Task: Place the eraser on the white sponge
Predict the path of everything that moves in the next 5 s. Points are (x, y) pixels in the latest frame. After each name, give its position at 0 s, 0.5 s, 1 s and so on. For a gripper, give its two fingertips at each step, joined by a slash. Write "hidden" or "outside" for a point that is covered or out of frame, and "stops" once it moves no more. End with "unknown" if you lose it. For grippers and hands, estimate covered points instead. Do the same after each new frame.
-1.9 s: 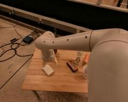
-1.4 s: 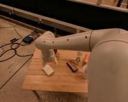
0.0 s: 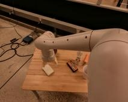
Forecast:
robot's right gripper: (45, 67)/(57, 66) (45, 67)/(57, 66) (45, 67)/(57, 66) (53, 66)/(64, 64) (59, 65)/(70, 63) (62, 65)/(72, 63) (63, 67)/(73, 65) (65, 67)/(74, 65) (67, 67)/(76, 66) (67, 68)/(76, 66) (70, 68)/(73, 67)

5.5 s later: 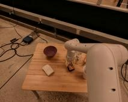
black eraser with orange label: (70, 65) (65, 65) (61, 65) (56, 65) (52, 66) (49, 67) (49, 67) (48, 68) stops
robot's right gripper: (69, 66)/(70, 66) (65, 65)/(66, 65) (61, 65)/(62, 65) (57, 65)/(58, 65) (52, 66)/(53, 66) (50, 67)/(51, 67) (49, 68)/(50, 67) (45, 71)/(52, 67) (43, 72)/(53, 65) (43, 72)/(54, 65) (47, 69)/(58, 63)

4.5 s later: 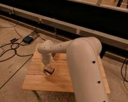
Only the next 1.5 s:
robot's right gripper: (43, 72)/(54, 65) (47, 69)/(58, 63) (53, 64)/(65, 61) (56, 63)/(68, 61)

